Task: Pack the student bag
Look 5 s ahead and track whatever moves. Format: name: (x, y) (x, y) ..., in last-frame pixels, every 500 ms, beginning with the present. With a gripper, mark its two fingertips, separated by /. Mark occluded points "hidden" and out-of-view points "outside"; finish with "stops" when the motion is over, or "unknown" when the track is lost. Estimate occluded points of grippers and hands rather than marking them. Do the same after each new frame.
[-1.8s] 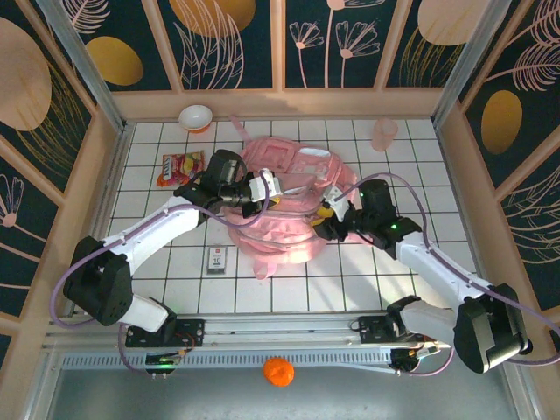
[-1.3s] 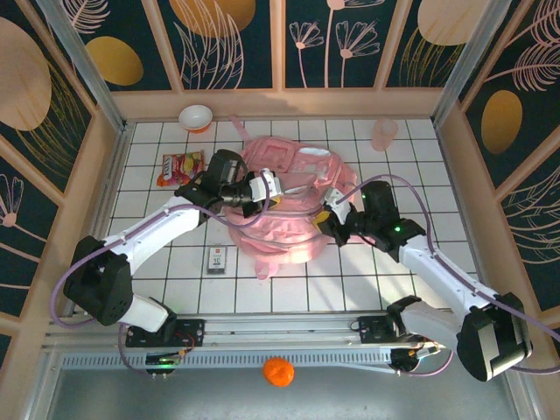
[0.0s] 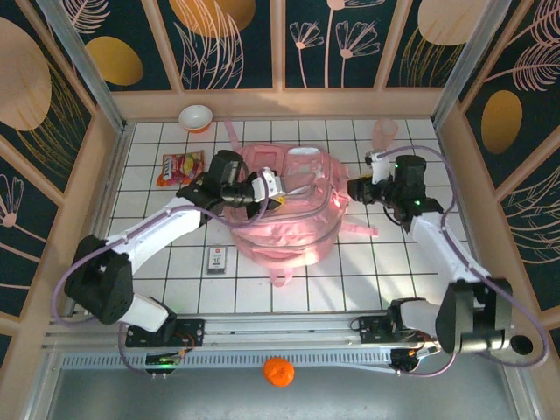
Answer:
robot's left gripper: (283, 197)/(283, 197) (288, 173)/(293, 193) (263, 185)/(275, 201) (250, 179)/(267, 193) (265, 187)/(277, 201) (286, 205)/(290, 228) (287, 214)/(288, 223) (277, 214)/(277, 214) (283, 212)/(283, 212) stops
robot's right gripper: (348, 183)/(358, 180) (329, 195)/(339, 191) (320, 195)/(330, 199) (310, 210)/(319, 216) (297, 211)/(309, 215) (318, 195)/(331, 194) (317, 200)/(328, 191) (319, 205)/(327, 191) (315, 218)/(319, 203) (310, 217)/(312, 206) (311, 214)/(313, 208)

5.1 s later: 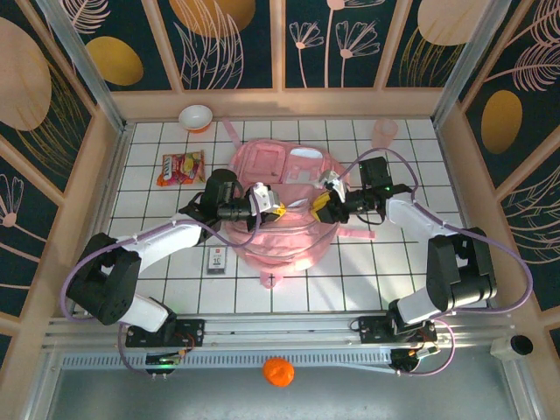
pink backpack: (283, 205) (283, 201) (283, 200) (283, 200) (284, 199) (286, 196) (288, 195) (289, 198) (290, 199) (286, 196) (279, 191)
robot's left gripper: (284, 209)/(284, 209) (283, 204)/(283, 204) (284, 203)/(284, 203) (284, 203)/(284, 203) (284, 203)/(284, 203) (290, 195)/(290, 195) (285, 183)/(298, 194) (243, 174)/(262, 173) (242, 202)/(252, 195) (249, 201)/(249, 201) (244, 196)/(244, 196)
robot's right gripper: (311, 213)/(313, 207) (312, 208)/(312, 208) (314, 206)/(321, 196) (309, 212)/(311, 203) (308, 210)/(308, 210) (307, 205)/(307, 205) (308, 205)/(308, 205) (308, 212)/(308, 212) (311, 217)/(311, 217) (316, 207)/(316, 207) (311, 199)/(312, 199)

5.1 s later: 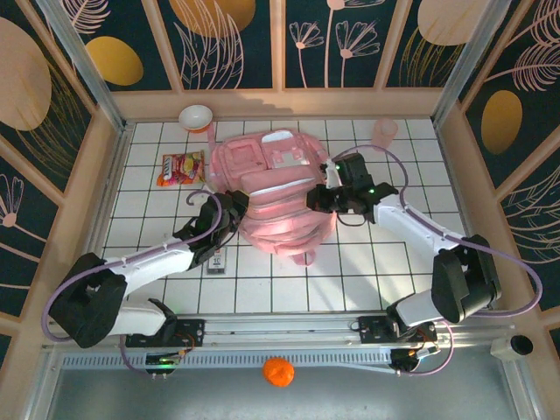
pink backpack: (277, 190) (279, 190) (281, 190) (282, 189) (283, 189) (283, 190) (283, 192) (285, 195) (287, 197) (291, 199) (293, 200)
robot's left gripper: (244, 195)/(244, 195) (249, 191)/(249, 191) (249, 191)/(249, 191) (255, 191)/(255, 191) (255, 190)/(255, 190) (248, 184)/(259, 180) (261, 206)/(274, 207) (261, 202)/(266, 202) (252, 202)/(252, 202) (246, 193)/(249, 193) (219, 210)/(242, 203)
robot's right gripper: (306, 202)/(307, 202) (271, 212)/(271, 212) (283, 195)/(293, 194) (294, 204)/(302, 192) (294, 200)/(294, 200) (291, 197)/(291, 197) (286, 195)/(286, 195) (285, 195)/(286, 194) (289, 193)/(289, 193) (293, 191)/(293, 191) (294, 182)/(294, 182)

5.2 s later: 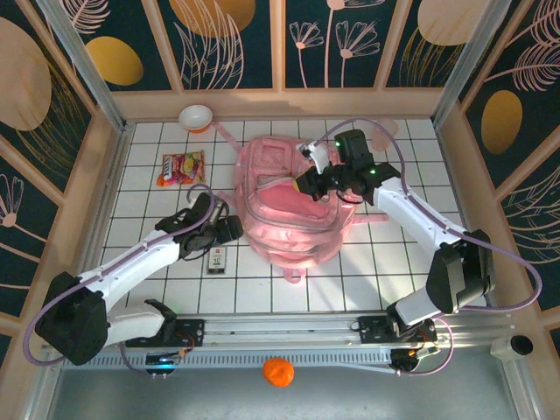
small gray box with white label: (217, 260) (217, 260) (213, 262) (230, 241) (259, 219) (274, 203) (279, 200) (284, 197) (293, 199) hidden hidden
robot's left gripper: (211, 236)/(235, 228) (200, 264)/(226, 256) (204, 262)/(220, 259) (222, 234)/(236, 229) (253, 216)/(266, 213) (268, 199)/(280, 193) (267, 200)/(284, 189) (264, 201)/(281, 191) (267, 207)/(279, 201) (232, 182)/(250, 179) (243, 202)/(255, 224)
robot's right gripper: (294, 182)/(294, 182) (292, 184)/(292, 184) (292, 186)/(292, 186) (291, 183)/(291, 183) (287, 180)/(287, 180) (286, 180)/(286, 180) (286, 180)/(286, 180) (286, 181)/(286, 181) (286, 181)/(286, 181) (293, 195)/(294, 195) (308, 203)/(317, 200)

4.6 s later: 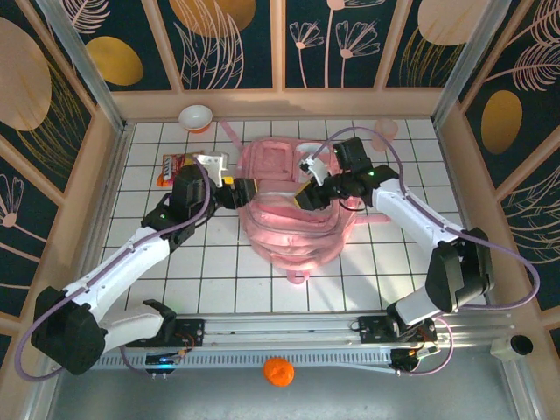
robot's left gripper: (233, 180)/(252, 181) (243, 206)/(252, 230) (244, 203)/(248, 225) (251, 212)/(251, 221) (250, 215)/(251, 222) (252, 219)/(252, 219) (253, 217)/(253, 217) (253, 216)/(253, 216) (262, 218)/(262, 218) (263, 209)/(267, 230) (271, 215)/(271, 232)
robot's right gripper: (294, 200)/(297, 196) (312, 205)/(321, 204) (316, 212)/(325, 214) (316, 215)/(325, 217) (301, 216)/(311, 214) (289, 227)/(296, 216) (278, 233)/(283, 221) (278, 218)/(278, 218) (278, 210)/(278, 210) (288, 221)/(288, 221) (290, 228)/(290, 228)

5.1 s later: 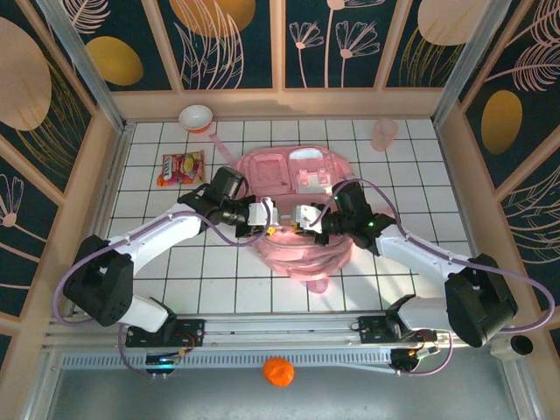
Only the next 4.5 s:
pink backpack: (299, 211) (300, 212) (300, 212) (300, 212) (300, 212) (299, 211) (295, 207) (295, 208) (293, 208) (281, 213)
robot's left gripper: (273, 220)/(273, 228) (276, 223)/(276, 223) (276, 222)/(276, 222) (276, 222)/(276, 222) (277, 222)/(277, 222) (277, 220)/(277, 220) (270, 211)/(273, 224) (304, 208)/(306, 226) (296, 219)/(296, 221) (274, 216)/(275, 228)
robot's right gripper: (291, 227)/(291, 227) (299, 228)/(301, 219) (293, 237)/(300, 231) (290, 230)/(301, 227) (287, 228)/(295, 226) (298, 223)/(298, 223) (321, 220)/(321, 220) (318, 223)/(318, 223) (324, 222)/(324, 222) (304, 229)/(304, 229)

